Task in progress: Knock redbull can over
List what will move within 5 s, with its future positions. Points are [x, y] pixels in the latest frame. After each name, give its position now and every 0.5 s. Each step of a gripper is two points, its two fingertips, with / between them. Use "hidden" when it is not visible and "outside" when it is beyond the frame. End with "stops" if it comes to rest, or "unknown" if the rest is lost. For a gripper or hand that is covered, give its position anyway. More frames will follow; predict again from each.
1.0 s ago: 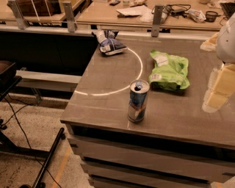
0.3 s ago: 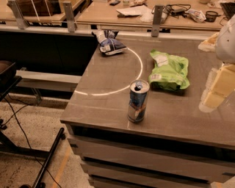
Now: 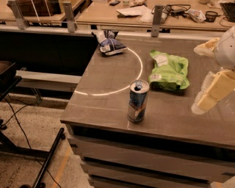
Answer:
blue and silver Red Bull can: [138, 101] [138, 101] [138, 101] [138, 101] [138, 101] [138, 101] [138, 101] [138, 101] [138, 98] [135, 95] [133, 89]
robot gripper: [196, 111]/[195, 50] [176, 114]/[179, 55] [157, 117]/[163, 61] [148, 118]/[155, 63] [144, 120]/[153, 67] [138, 118]/[148, 72] [132, 108]/[139, 80] [131, 103]/[138, 81] [132, 97]/[137, 82] [129, 94]/[134, 79] [127, 91]/[131, 73]

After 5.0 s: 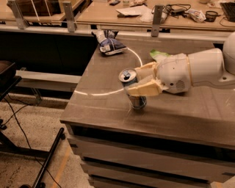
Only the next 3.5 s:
blue and silver Red Bull can: [133, 89] [130, 88] [128, 94] [133, 98] [137, 99] [138, 99] [138, 100] [138, 101]
robot gripper: [127, 91]/[131, 73] [122, 91]/[125, 75] [117, 98]/[121, 82] [122, 106]/[125, 90] [126, 114]/[129, 84] [132, 119]/[134, 73] [148, 116]/[144, 66] [159, 114]/[152, 64]

